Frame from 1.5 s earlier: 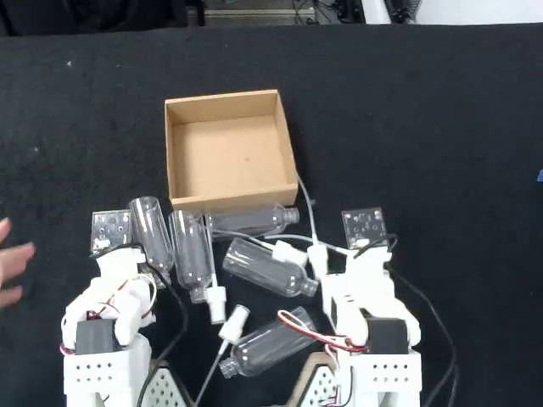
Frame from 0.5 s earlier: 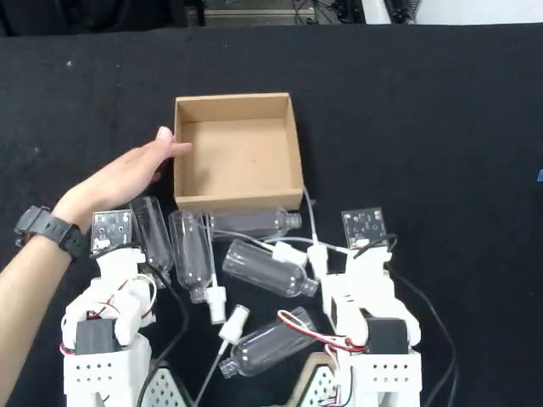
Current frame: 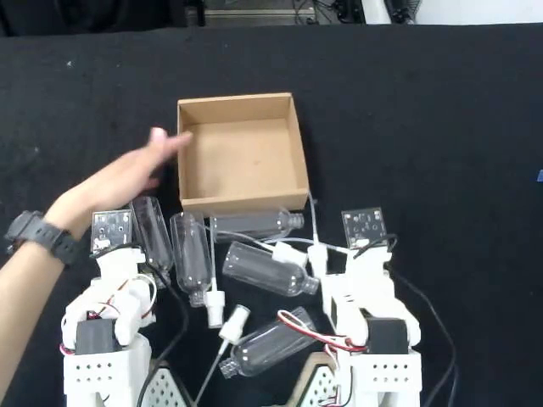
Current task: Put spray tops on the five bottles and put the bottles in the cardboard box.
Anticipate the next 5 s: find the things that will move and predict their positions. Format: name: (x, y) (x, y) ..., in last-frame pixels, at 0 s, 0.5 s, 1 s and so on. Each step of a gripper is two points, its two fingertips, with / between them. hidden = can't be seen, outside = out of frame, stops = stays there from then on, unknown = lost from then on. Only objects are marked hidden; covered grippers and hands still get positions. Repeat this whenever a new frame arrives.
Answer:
clear plastic bottle: (151, 240) (151, 240) (151, 240) (151, 240) (151, 240) (151, 240) (151, 240) (151, 240) (146, 242) (134, 246) (125, 250)
left gripper: (124, 265)/(136, 265) (124, 265)/(136, 265) (124, 265)/(136, 265) (122, 264)/(135, 264) (120, 263)/(133, 263) (118, 261)/(131, 261) (114, 239)/(140, 236) (109, 212)/(152, 205) (94, 194)/(145, 191) (62, 193)/(110, 203) (49, 196)/(94, 220)
right gripper: (346, 261)/(358, 259) (346, 261)/(358, 259) (346, 261)/(358, 259) (344, 259)/(356, 257) (339, 254)/(352, 252) (335, 250)/(348, 248) (334, 229)/(347, 226) (333, 203)/(347, 199) (330, 193)/(344, 188) (324, 207)/(338, 201) (319, 217)/(333, 212)

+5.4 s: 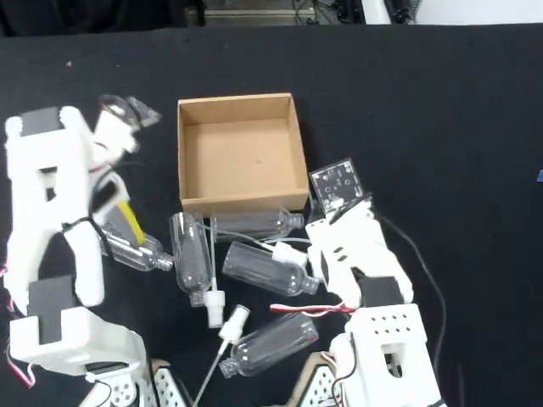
clear plastic bottle: (126, 248) (95, 244) (94, 236) (96, 236) (95, 233) (95, 227) (102, 219) (119, 220) (126, 220) stops
left gripper: (102, 214)/(142, 243) (95, 217)/(135, 246) (81, 217)/(117, 249) (92, 216)/(127, 244) (93, 215)/(123, 242) (94, 210)/(122, 237) (100, 201)/(134, 223) (110, 203)/(146, 217) (113, 206)/(151, 209) stops
right gripper: (319, 217)/(333, 212) (319, 217)/(333, 212) (319, 217)/(333, 212) (319, 217)/(333, 212) (319, 217)/(333, 212) (319, 217)/(333, 212) (320, 216)/(333, 211) (322, 211)/(336, 206) (334, 213)/(351, 203) (350, 237)/(372, 218) (359, 252)/(377, 233)

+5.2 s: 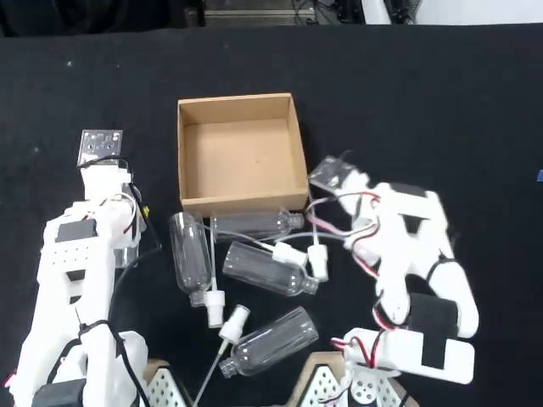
white spray top with tube: (340, 244) (380, 227) (420, 210) (432, 216) (430, 224) (433, 212) (439, 210) (438, 209) (427, 207) stops
right gripper: (361, 253)/(375, 235) (388, 236)/(404, 226) (414, 219)/(433, 217) (428, 226)/(442, 217) (428, 239)/(438, 219) (422, 236)/(434, 214) (432, 230)/(449, 208) (436, 228)/(454, 204) (424, 231)/(437, 201) (414, 234)/(422, 202) (409, 241)/(409, 211)

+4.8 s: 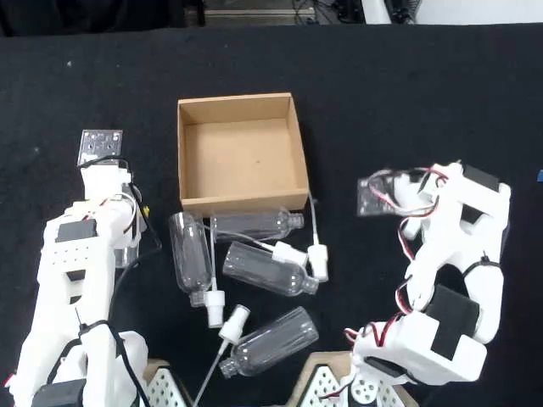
clear plastic bottle: (125, 223) (125, 223) (125, 223) (125, 223) (123, 218) (117, 191) (115, 168) (119, 151) (136, 165) (154, 179) (161, 180)
white spray top with tube: (426, 208) (426, 212) (440, 239) (434, 250) (430, 232) (424, 181) (396, 136) (336, 102) (302, 75) (269, 48) (243, 51)
left gripper: (109, 209)/(148, 209) (109, 209)/(148, 209) (109, 209)/(148, 209) (109, 209)/(148, 209) (108, 203)/(147, 204) (100, 175)/(141, 176) (96, 151)/(139, 153) (97, 136)/(143, 138) (117, 149)/(162, 153) (137, 162)/(182, 168) (144, 161)/(189, 167)
right gripper: (411, 237)/(413, 205) (407, 246)/(403, 220) (406, 245)/(417, 226) (405, 235)/(423, 228) (404, 230)/(418, 215) (402, 177)/(423, 168) (378, 129)/(405, 124) (320, 87)/(354, 81) (287, 64)/(324, 52) (254, 40)/(294, 24) (228, 44)/(270, 27)

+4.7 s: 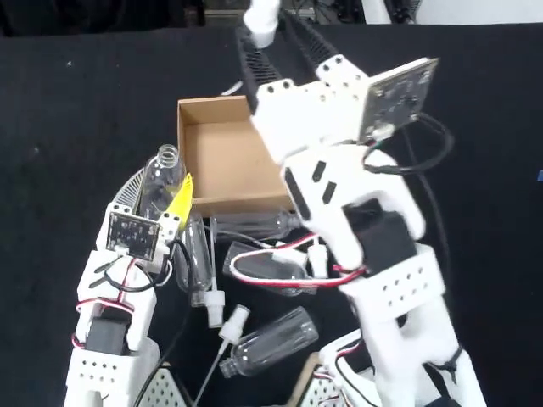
clear plastic bottle: (161, 185) (161, 177) (160, 169) (190, 187) (203, 195) (176, 174) (170, 169) stops
white spray top with tube: (255, 37) (235, 60) (215, 82) (208, 89) (210, 93) (215, 102) (218, 99) (215, 93) (209, 97) (170, 125) (171, 150)
left gripper: (145, 167)/(189, 174) (143, 157)/(189, 163) (140, 147)/(188, 152) (174, 158)/(218, 178) (193, 165)/(236, 191) (157, 151)/(206, 161) (149, 145)/(199, 152) stops
right gripper: (241, 31)/(282, 13) (220, 54)/(262, 37) (199, 77)/(242, 61) (191, 85)/(235, 69) (193, 90)/(237, 73) (200, 99)/(244, 81) (203, 95)/(249, 78) (198, 90)/(246, 74) (192, 94)/(236, 78) (148, 129)/(177, 104) (144, 149)/(178, 111)

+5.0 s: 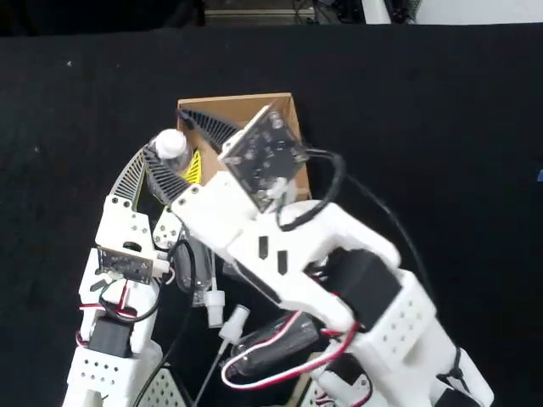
clear plastic bottle: (170, 169) (153, 165) (137, 161) (109, 153) (123, 114) (174, 103) (190, 103) (196, 113) (196, 119) (194, 124) (192, 113)
white spray top with tube: (171, 150) (147, 145) (123, 141) (70, 139) (92, 87) (156, 68) (176, 70) (190, 82) (191, 89) (189, 94) (184, 83)
left gripper: (148, 144)/(199, 150) (128, 146)/(179, 145) (109, 149)/(160, 141) (68, 148)/(116, 125) (94, 102)/(135, 87) (154, 86)/(190, 78) (173, 86)/(207, 81) (181, 93)/(215, 92) (181, 99)/(215, 98) (178, 104)/(213, 103) (174, 92)/(210, 92)
right gripper: (144, 149)/(178, 111) (233, 156)/(268, 133) (321, 162)/(357, 155) (335, 176)/(363, 171) stops

